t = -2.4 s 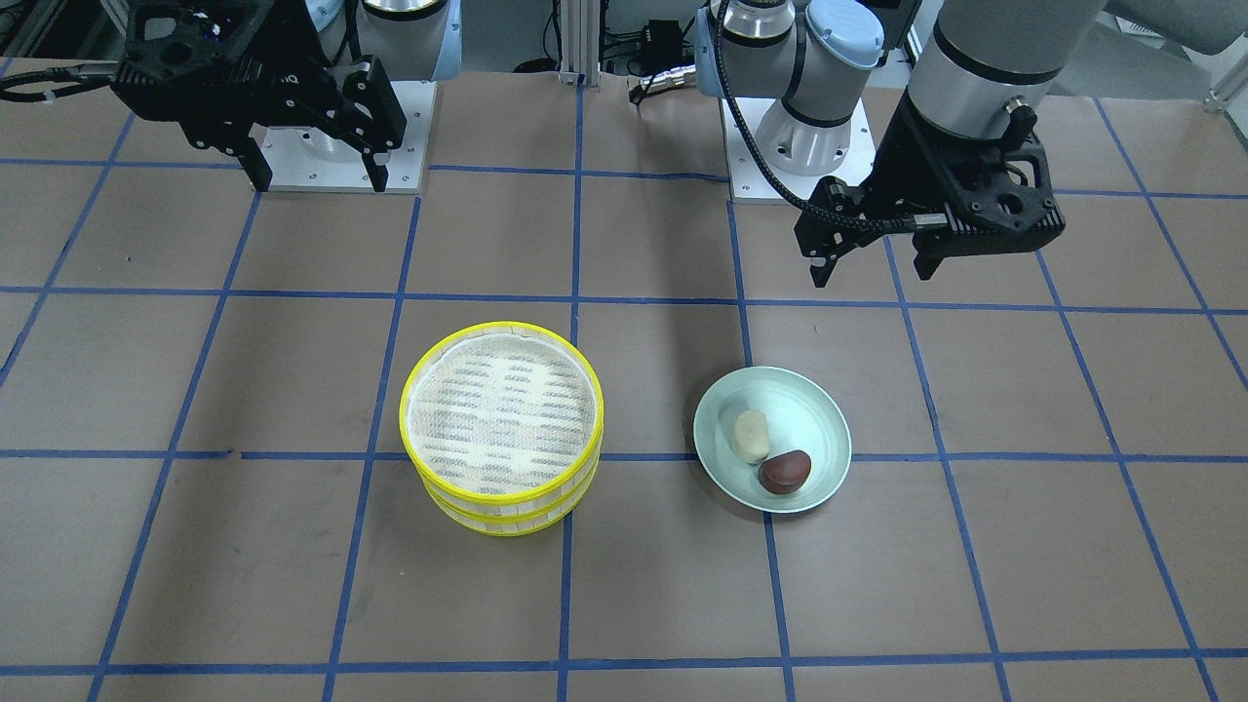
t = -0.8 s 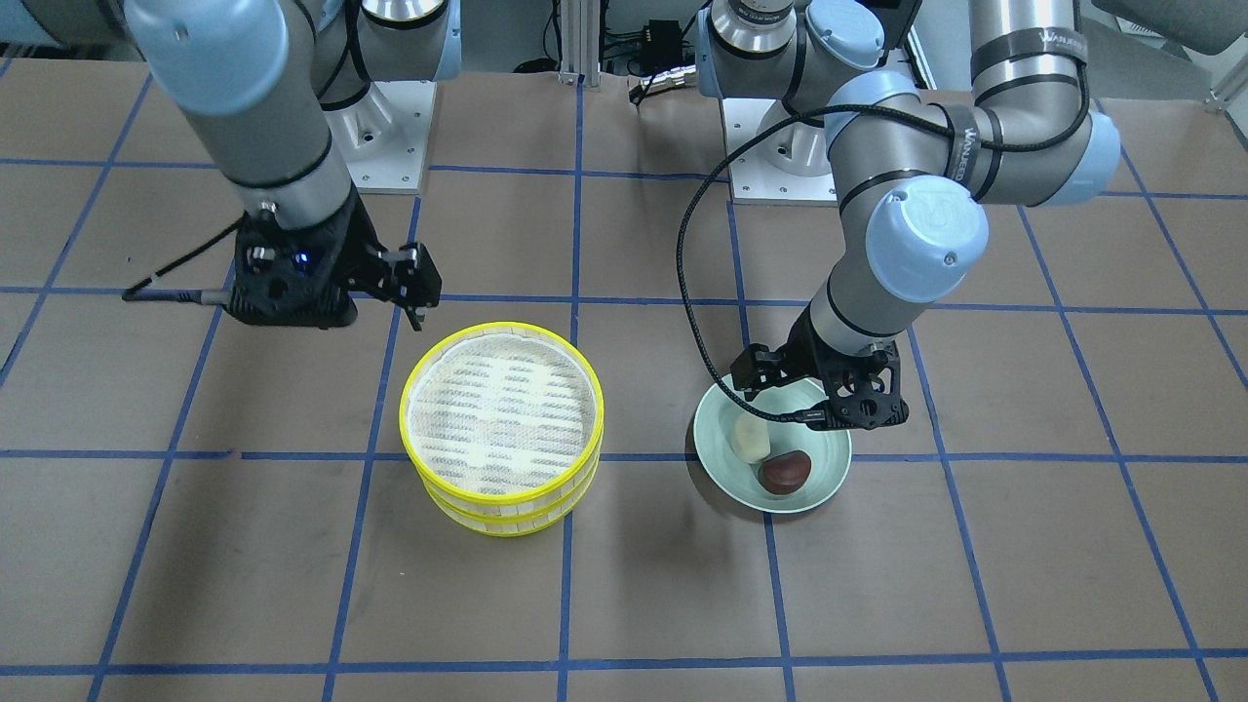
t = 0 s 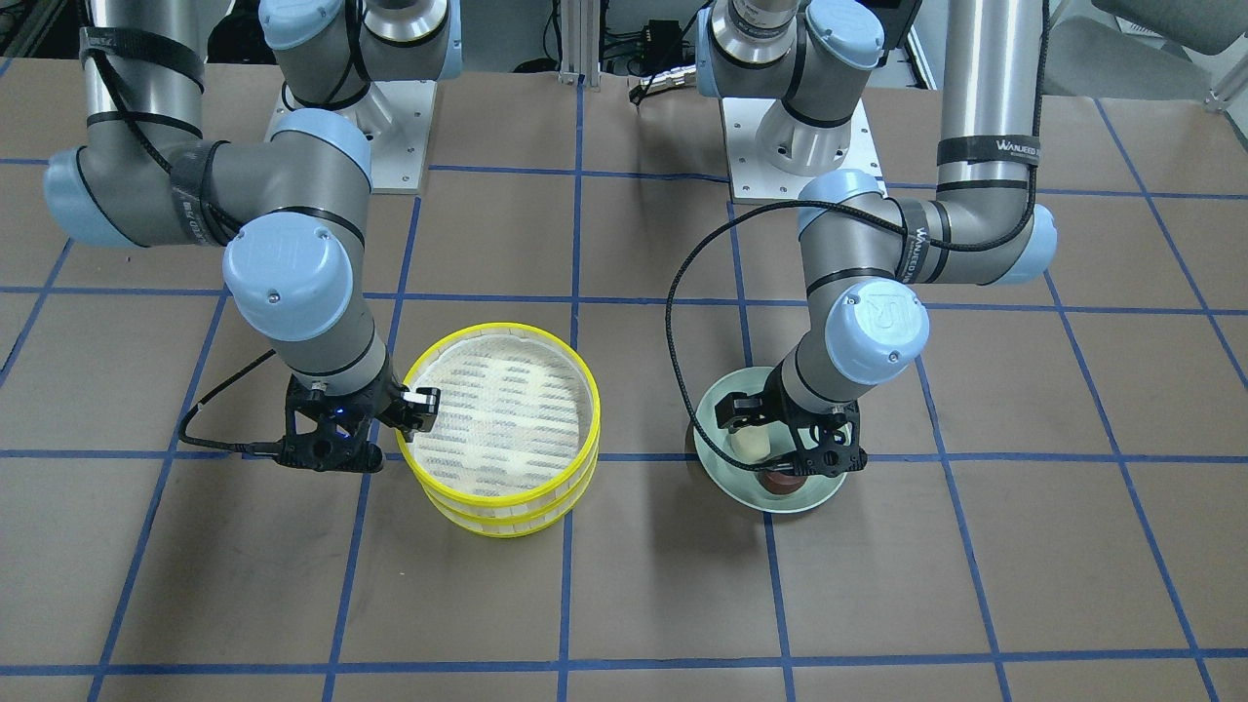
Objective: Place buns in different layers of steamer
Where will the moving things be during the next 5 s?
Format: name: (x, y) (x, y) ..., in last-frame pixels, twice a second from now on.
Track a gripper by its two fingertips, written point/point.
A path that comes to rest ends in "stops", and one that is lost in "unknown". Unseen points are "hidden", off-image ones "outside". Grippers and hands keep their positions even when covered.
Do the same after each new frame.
yellow-rimmed steamer layer: (501, 417) (487, 440) (411, 420) (327, 395) (285, 385) (268, 382) (255, 381) (266, 386) (277, 391) (331, 404) (452, 431)
yellow-rimmed steamer layer: (503, 443) (491, 462) stops
white bun: (749, 439) (749, 439) (760, 453) (772, 468) hidden hidden hidden hidden hidden (517, 398) hidden
robot's left gripper: (795, 419)/(732, 425) (779, 422)/(720, 428) (769, 428)/(734, 432) (771, 449)/(764, 450) (722, 457)/(715, 458) (588, 434)/(582, 433) (532, 420)/(522, 419) (542, 416)/(493, 414) (567, 419)/(493, 414) (692, 447)/(616, 445) (831, 466)/(756, 461)
robot's right gripper: (414, 432)/(364, 429) (393, 427)/(385, 427) (375, 386)/(366, 386) (241, 368)/(232, 368) (147, 363)/(138, 363) (142, 362)/(133, 361) (143, 361)/(134, 361) (144, 361)/(135, 360) (150, 367)/(141, 366) (228, 381)/(219, 381) (362, 412)/(354, 411)

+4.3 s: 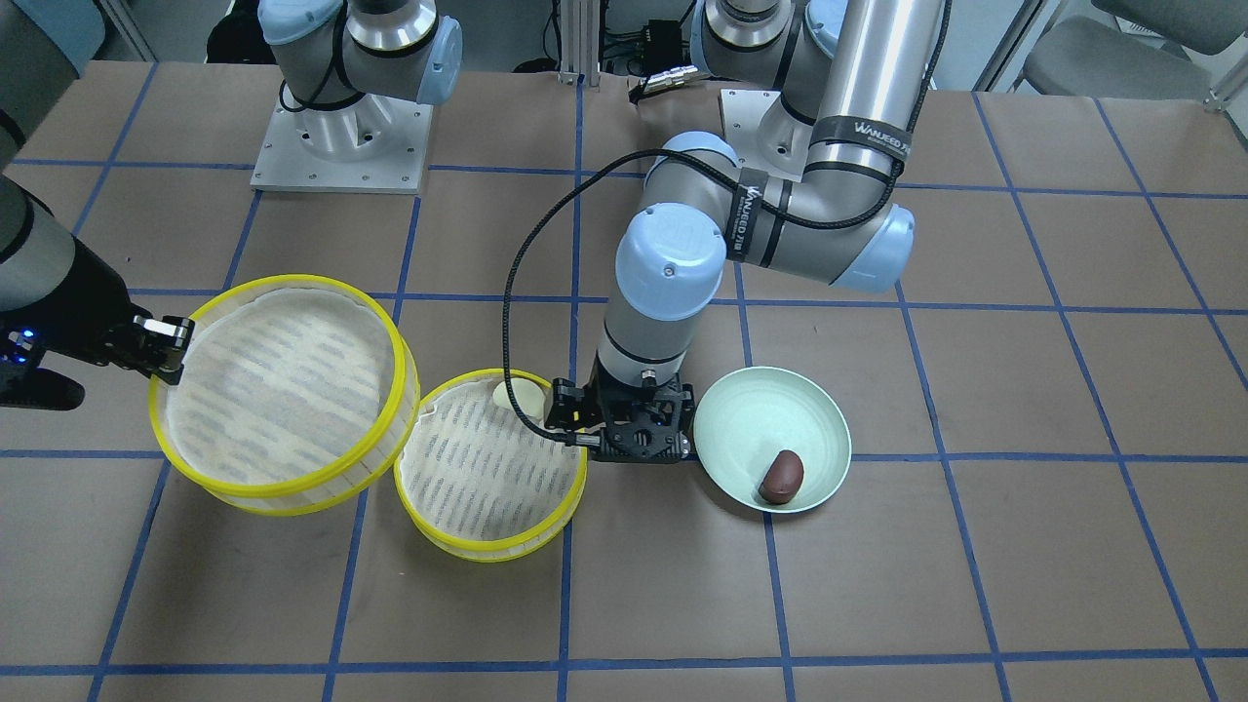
yellow-rimmed steamer layer: (285, 394) (429, 425) (473, 440) (482, 441) stops
brown bun: (784, 474) (784, 474) (784, 474) (784, 474) (784, 474) (773, 478) (751, 486) (715, 485) (643, 460) (572, 436) (532, 421)
robot's left gripper: (650, 441)/(574, 439) (793, 461)/(717, 456) (840, 459)/(770, 456) (826, 453)/(761, 455) (798, 457)/(776, 457) (793, 461)/(789, 461) (799, 471)/(794, 471) (706, 457)/(701, 457) (588, 413)/(583, 413) (561, 398)/(554, 398) (584, 395)/(538, 396)
robot's right gripper: (183, 375)/(174, 374) (327, 404)/(319, 404) (386, 421)/(379, 421) (388, 426)/(381, 426) (396, 424)/(388, 423) (406, 415)/(371, 415) (358, 319)/(258, 316) (340, 235)/(234, 231) (326, 233)/(217, 226) (317, 253)/(206, 245) (316, 256)/(206, 247)

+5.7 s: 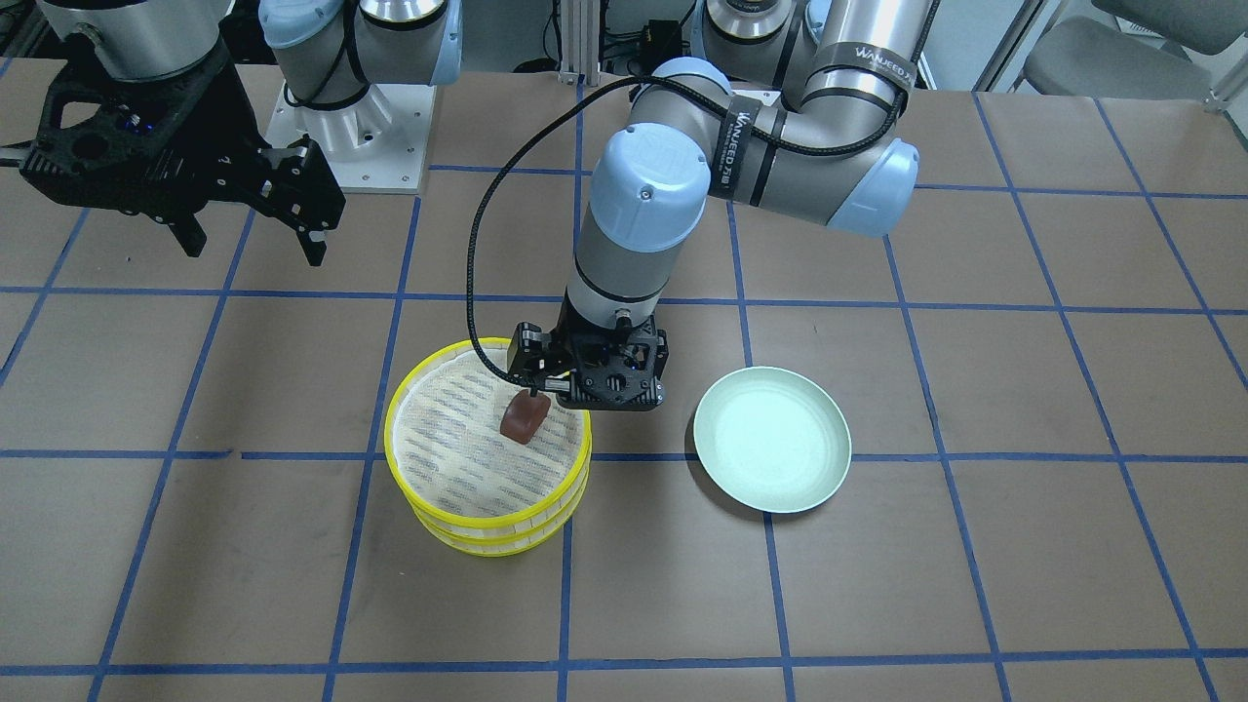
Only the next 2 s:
robot's left gripper: (617, 392)/(537, 390) (684, 389)/(600, 383) (801, 340)/(712, 338) (892, 266)/(795, 272) (910, 258)/(811, 260)

